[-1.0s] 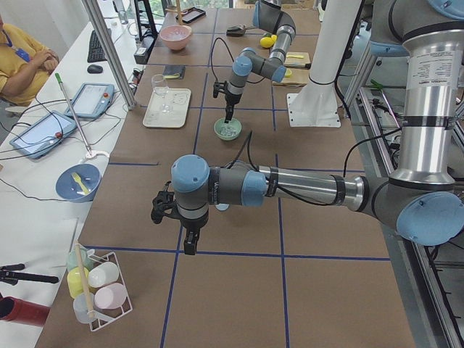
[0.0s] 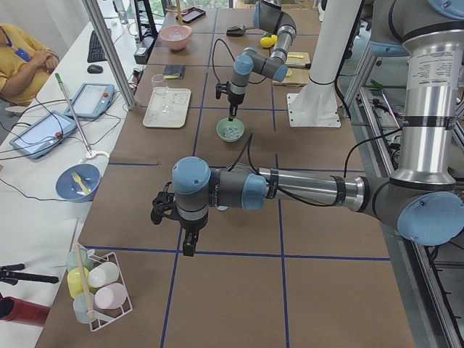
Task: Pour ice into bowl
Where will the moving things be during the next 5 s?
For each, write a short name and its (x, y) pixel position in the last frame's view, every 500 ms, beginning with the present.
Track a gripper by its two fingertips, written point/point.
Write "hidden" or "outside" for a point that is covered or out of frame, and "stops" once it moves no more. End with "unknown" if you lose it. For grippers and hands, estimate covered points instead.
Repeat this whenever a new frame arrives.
light green bowl: (231, 130) (224, 106) (218, 83) (222, 70) (229, 60) (236, 50) stops
robot's right gripper: (230, 120)/(230, 119) (221, 108)/(221, 108) (216, 78)/(216, 78) (221, 52)/(221, 51) (232, 42)/(232, 42) (235, 45)/(235, 45) (233, 44)/(232, 42) (227, 30)/(224, 24) (229, 9)/(227, 3) (237, 7)/(237, 1) (238, 8)/(238, 2)

